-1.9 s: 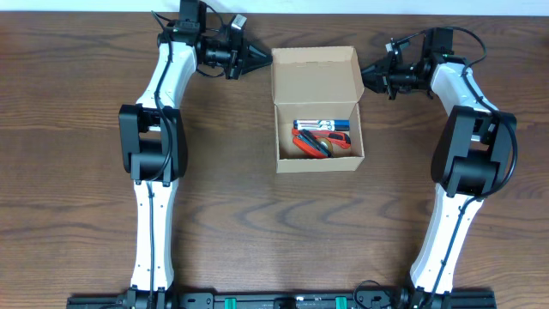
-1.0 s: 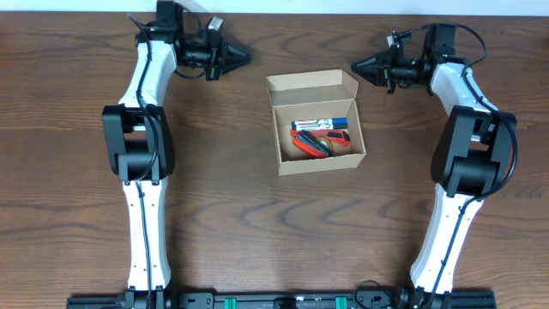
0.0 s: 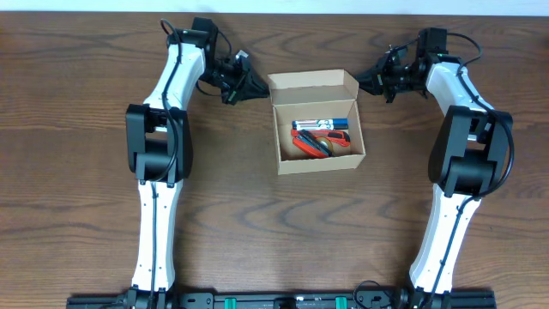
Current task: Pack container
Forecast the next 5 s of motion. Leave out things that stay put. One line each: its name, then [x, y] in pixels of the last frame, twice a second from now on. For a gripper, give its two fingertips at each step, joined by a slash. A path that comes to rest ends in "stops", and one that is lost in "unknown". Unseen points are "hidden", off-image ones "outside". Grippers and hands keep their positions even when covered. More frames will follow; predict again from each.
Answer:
cardboard box with hinged lid: [317, 122] [317, 121] [317, 119] [317, 112] [320, 106] [322, 104] [323, 111] [322, 126] [320, 136] stops
robot's left gripper: [267, 94]/[268, 93] [270, 98]/[270, 98] [271, 95]/[271, 94] [274, 84]/[274, 83] [280, 72]/[280, 71] [287, 63]/[288, 63] [297, 47]/[297, 46] [303, 35]/[303, 34] [292, 12]/[293, 11] [264, 42]/[265, 41] [216, 11]/[217, 11]
robot's right gripper: [353, 80]/[353, 80] [352, 80]/[352, 80] [353, 80]/[353, 80] [351, 77]/[351, 77] [350, 70]/[350, 70] [347, 67]/[347, 67] [338, 67]/[338, 67] [329, 85]/[329, 85] [336, 112]/[337, 113] [373, 107]/[373, 107] [336, 117]/[336, 117]

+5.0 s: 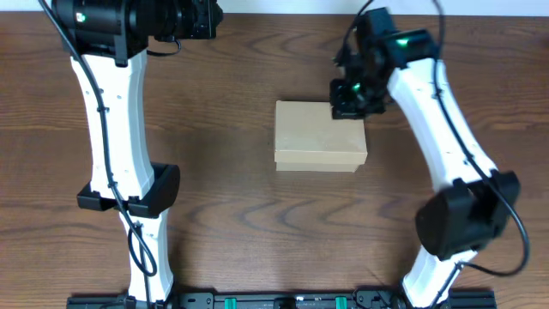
robot's left gripper: [216, 11]/[217, 11] [213, 11]/[214, 11] [211, 11]/[212, 11] [208, 11]/[209, 11] [202, 9]/[203, 9] outside [128, 45]/[129, 45] [106, 180]/[107, 180] [130, 213]/[132, 213] [130, 230]/[131, 230] [129, 237]/[144, 237]
robot's right gripper: [336, 117]/[336, 117] [330, 129]/[330, 129] [324, 142]/[324, 142] [325, 149]/[325, 149] [331, 125]/[331, 125] [395, 79]/[395, 79] [433, 76]/[452, 76] [435, 127]/[452, 126] [425, 183]/[439, 184] [431, 220]/[453, 223] [416, 225]/[473, 237]

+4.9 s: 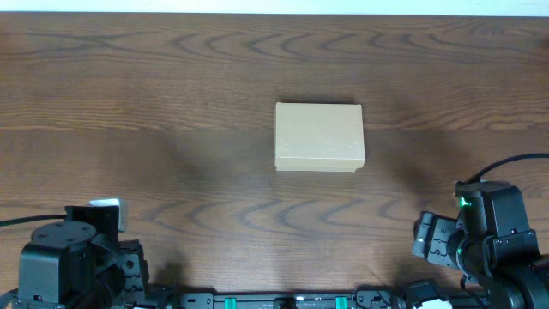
robot's left gripper: [135, 237]/[137, 237] [109, 237]/[166, 237] [109, 237]/[166, 237] [98, 183]/[159, 183] [74, 145]/[144, 151] [74, 150]/[145, 152] [85, 161]/[146, 158] [89, 166]/[142, 157] [93, 171]/[141, 159] [113, 180]/[158, 170] [115, 180]/[160, 170]

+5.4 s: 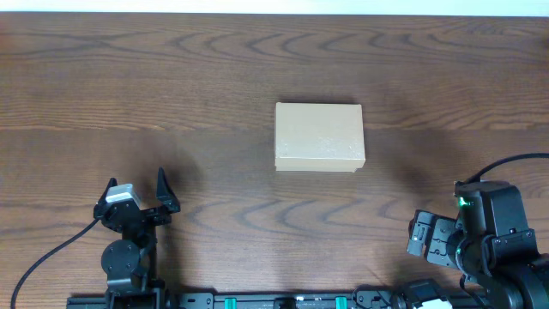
robot's right gripper: [416, 225]/[473, 237] [416, 225]/[473, 237] [416, 225]/[473, 237] [415, 163]/[472, 173] [480, 80]/outside [490, 106]/outside [435, 138]/[503, 142] [421, 151]/[485, 151] [414, 157]/[474, 157] [406, 159]/[463, 158] [388, 173]/[436, 170]

